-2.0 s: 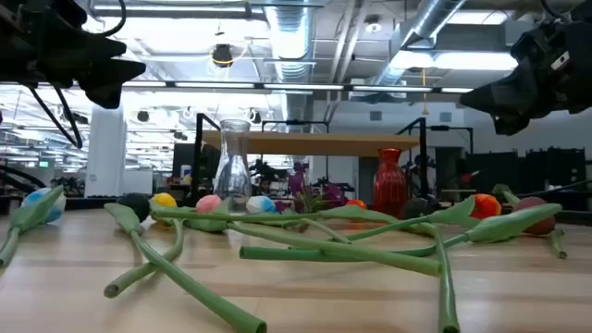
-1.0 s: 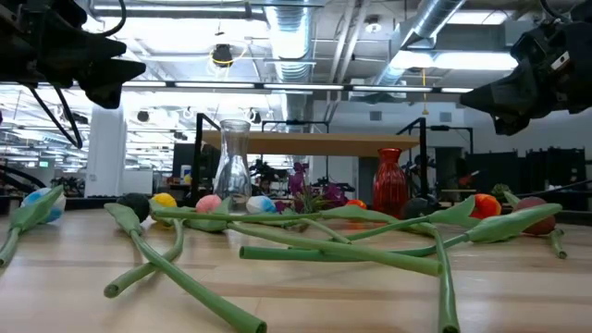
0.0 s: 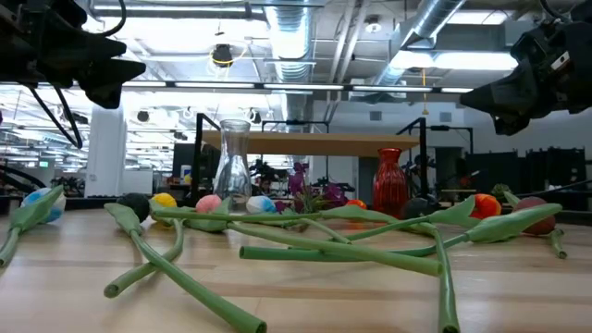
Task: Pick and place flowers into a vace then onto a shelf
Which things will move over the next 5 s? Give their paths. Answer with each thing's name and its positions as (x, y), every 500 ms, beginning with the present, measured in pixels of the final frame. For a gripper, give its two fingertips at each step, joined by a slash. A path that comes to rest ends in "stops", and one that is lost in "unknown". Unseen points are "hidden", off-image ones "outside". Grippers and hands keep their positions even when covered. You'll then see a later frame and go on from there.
robot's left gripper: (143, 68)/(125, 53) (143, 69)/(125, 53) (143, 68)/(125, 53) (143, 68)/(125, 53) (143, 68)/(125, 53) (143, 68)/(125, 53) (143, 68)/(125, 53) (144, 68)/(126, 53) (144, 68)/(126, 53) (146, 67)/(129, 58) (142, 52)/(122, 40)
robot's right gripper: (461, 101)/(461, 101) (461, 101)/(461, 101) (461, 101)/(461, 101) (461, 101)/(461, 101) (461, 101)/(461, 101) (461, 101)/(461, 101) (461, 101)/(461, 101) (461, 101)/(461, 101) (459, 78)/(459, 78) (455, 62)/(455, 62) (450, 32)/(450, 32)

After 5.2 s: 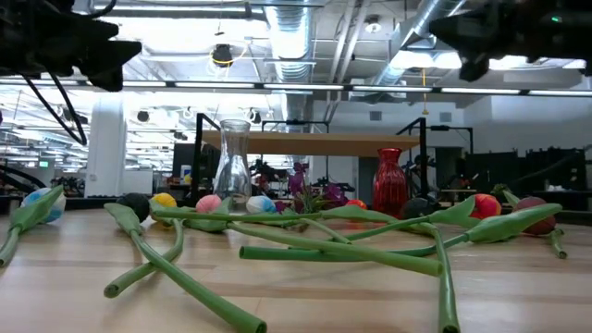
blue and white tulip: (28, 220) (28, 220) (28, 220) (28, 220) (28, 220) (28, 220) (28, 220) (29, 221) (32, 222) (33, 223) (75, 221)
black tulip: (162, 259) (162, 259) (162, 259) (162, 259) (162, 259) (162, 259) (162, 259) (162, 259) (162, 259) (162, 259) (212, 241)
yellow tulip: (165, 245) (165, 245) (165, 245) (165, 245) (165, 245) (165, 245) (165, 245) (165, 245) (165, 245) (165, 245) (208, 233)
robot's left gripper: (139, 44)/(117, 29) (138, 43)/(116, 27) (138, 43)/(116, 27) (139, 51)/(117, 33) (102, 83)/(62, 65) (66, 127)/(12, 113) (53, 159)/outside (37, 183)/outside (59, 207)/(5, 214) (64, 219)/(14, 229) (46, 223)/(44, 223)
robot's right gripper: (426, 28)/(426, 28) (356, 20)/(356, 20) (298, 20)/(298, 20) (268, 24)/(268, 24) (299, 34)/(299, 34) (321, 52)/(321, 52) (319, 45)/(319, 46) (318, 37)/(318, 52) stops

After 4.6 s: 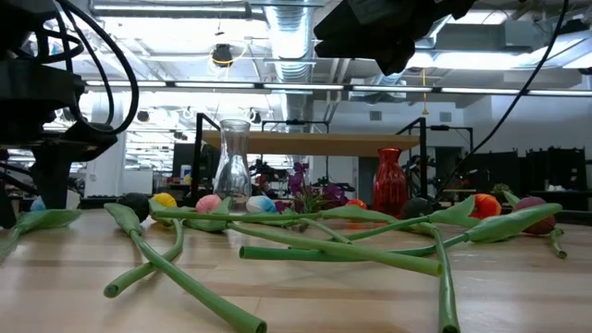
blue and white tulip: (32, 223) (85, 220) (92, 151) (83, 126) (92, 108) (116, 94) (153, 65) hidden hidden hidden (227, 4)
black tulip: (162, 259) (225, 237) (254, 207) (211, 176) (206, 178) (225, 202) (236, 216) stops
yellow tulip: (165, 245) (219, 230) (231, 215) (241, 222) (245, 225) stops
pink tulip: (296, 239) (297, 236) (319, 226) (330, 233) (335, 236) stops
red and yellow tulip: (291, 216) (293, 216) (301, 205) (324, 214) (333, 218) stops
dark red tulip: (435, 244) (436, 243) (444, 237) (452, 243) stops
robot's left gripper: (60, 220)/(17, 229) (50, 217)/(47, 218) (59, 145)/(58, 145) (35, 87)/(33, 86) (18, 100)/(16, 99) (61, 92)/(59, 92) (149, 58)/(148, 58) outside/(183, 1) outside outside outside
robot's right gripper: (318, 37)/(318, 52) (318, 38)/(318, 52) (316, 33)/(316, 48) (314, 28)/(314, 44) (313, 28)/(314, 44) (302, 13)/(304, 29) (300, 20)/(302, 36) (289, 4)/(293, 21) outside/(281, 9) outside outside/(273, 1)

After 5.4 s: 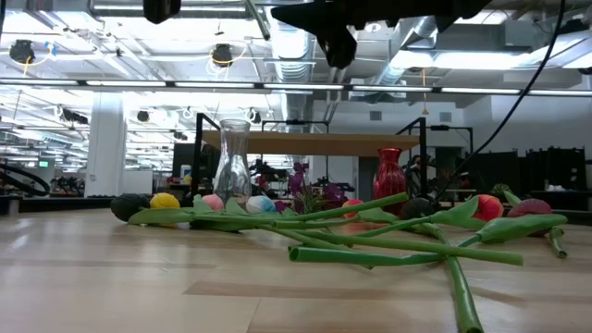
blue and white tulip: (248, 2) (264, 2) (276, 6) (289, 10) (289, 13) (290, 20) (290, 20) (290, 20) (290, 20) (290, 20) (281, 14)
robot's left gripper: outside outside outside outside outside outside outside outside outside/(268, 11) outside outside
robot's right gripper: outside/(274, 12) outside/(273, 6) outside/(272, 0) outside/(273, 6) outside outside outside outside outside outside outside

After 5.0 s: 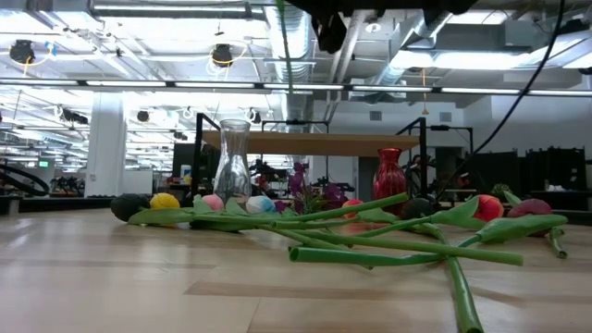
blue and white tulip: (281, 14) (289, 9) (350, 7) (383, 30) (389, 42) (385, 57) (372, 76) (370, 93) (369, 110) (368, 124) (368, 124)
robot's right gripper: outside outside outside (382, 24)/(382, 25) (383, 30)/(383, 31) (376, 55)/(376, 55) (365, 73)/(366, 73) (369, 82)/(371, 86) (380, 110)/(385, 116) (389, 117)/(392, 127) (370, 85)/(372, 100)

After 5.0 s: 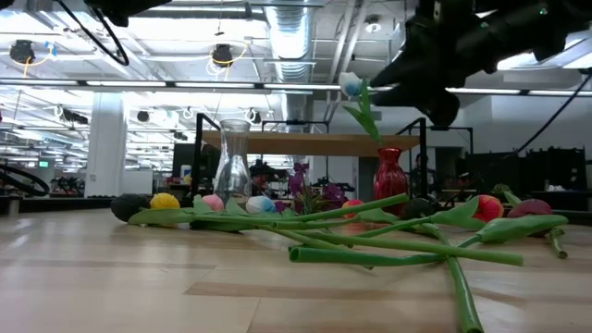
blue and white tulip: (291, 218) (291, 218) (291, 218) (291, 218) (290, 218) (287, 212) (284, 205) (288, 192) (301, 136) (286, 62) (227, 14)
black tulip: (236, 216) (236, 216) (236, 216) (236, 216) (237, 219) (236, 216) (236, 212) (234, 215) (229, 232) (227, 237) (227, 237)
red and yellow tulip: (333, 219) (333, 219) (333, 219) (333, 219) (342, 220) (356, 215) (372, 209) (388, 197) (402, 196) (409, 220) (409, 220)
robot's right gripper: (370, 85)/(372, 100) (319, 118)/(327, 129) (277, 170)/(289, 175) (274, 192)/(288, 193) (274, 226)/(287, 225) (278, 223)/(281, 223) (263, 209)/(264, 208) (285, 189)/(285, 189) (294, 143)/(294, 143) (287, 49)/(287, 49) outside

